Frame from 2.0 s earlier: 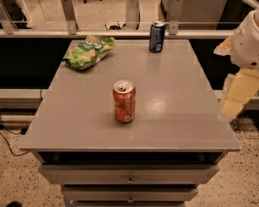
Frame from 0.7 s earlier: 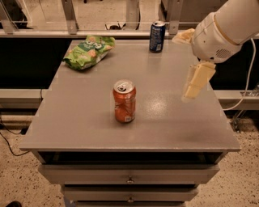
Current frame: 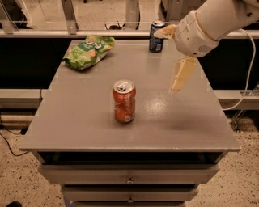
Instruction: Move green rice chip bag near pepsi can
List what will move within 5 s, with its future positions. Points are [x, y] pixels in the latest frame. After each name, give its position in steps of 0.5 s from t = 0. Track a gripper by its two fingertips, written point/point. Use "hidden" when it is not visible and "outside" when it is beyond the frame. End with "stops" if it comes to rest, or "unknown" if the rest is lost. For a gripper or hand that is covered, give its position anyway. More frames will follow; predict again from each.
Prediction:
robot gripper: [154, 34]/[172, 93] [141, 31]/[163, 88] [120, 30]/[148, 80] [104, 29]/[135, 75] [95, 28]/[124, 75] [86, 28]/[113, 76] [78, 28]/[103, 76] [71, 27]/[97, 74] [69, 27]/[93, 74] [68, 34]/[85, 70] [66, 40]/[78, 65]

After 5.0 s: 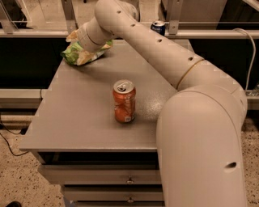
green rice chip bag: [86, 50] [85, 48] [85, 47] [86, 46] [89, 44] [97, 46] [105, 46] [115, 48] [125, 49] [138, 49] [148, 49]
robot gripper: [66, 40]/[78, 65] [72, 47]/[75, 58] [77, 47]/[76, 56] [81, 44]/[80, 53] [89, 38]/[89, 47] [100, 41]/[100, 49] [109, 42]/[109, 49] [119, 42]/[119, 50] [129, 42]/[130, 50] [143, 39]/[143, 47] [154, 38]/[155, 45]

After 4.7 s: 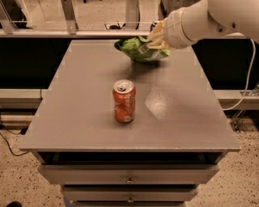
green rice chip bag: [142, 49] [151, 49] [161, 49] [170, 49] [175, 48] [178, 47] [179, 45] [180, 44] [181, 45] [180, 46] [178, 47]
robot gripper: [147, 38]/[147, 46] [158, 38]/[158, 45] [169, 37]/[170, 44] [179, 38]/[180, 45] [185, 38]/[186, 45] [189, 38]/[189, 45] [189, 38]/[190, 44] [191, 37]/[191, 44] [190, 40]/[190, 46] [187, 43]/[186, 50] [183, 46]/[182, 54]

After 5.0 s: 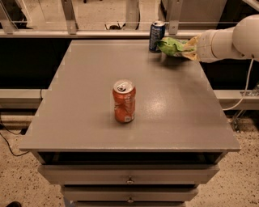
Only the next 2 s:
robot gripper: [183, 46]/[182, 54] [181, 43]/[180, 64] [185, 32]/[184, 68] [192, 18]/[192, 69] [199, 4]/[200, 70]

